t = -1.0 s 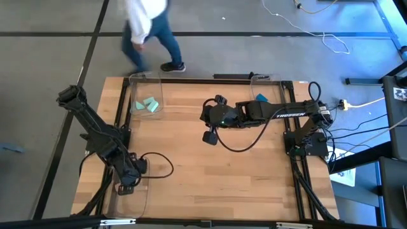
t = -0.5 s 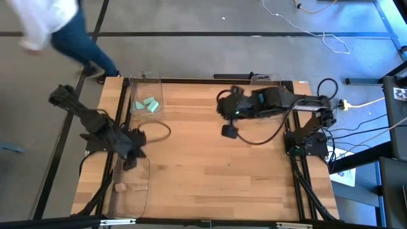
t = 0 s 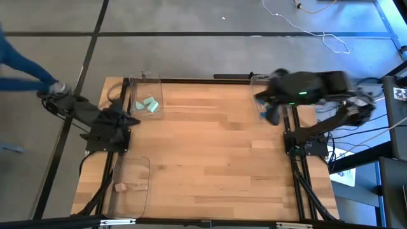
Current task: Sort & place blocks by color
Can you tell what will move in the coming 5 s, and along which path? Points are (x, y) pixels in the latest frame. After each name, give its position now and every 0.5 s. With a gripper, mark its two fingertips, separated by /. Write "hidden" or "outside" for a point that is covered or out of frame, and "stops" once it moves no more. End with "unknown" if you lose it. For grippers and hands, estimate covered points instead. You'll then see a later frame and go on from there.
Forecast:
robot's left gripper: (142, 124)/(142, 124) (129, 108)/(129, 108) (125, 105)/(125, 105) (128, 108)/(128, 108) (146, 126)/(146, 126) (158, 136)/(158, 136) stops
robot's right gripper: (253, 98)/(253, 98) (281, 104)/(281, 104) (303, 107)/(303, 107) (292, 113)/(292, 113) (268, 126)/(268, 126) (260, 134)/(260, 134) (256, 138)/(256, 138) stops

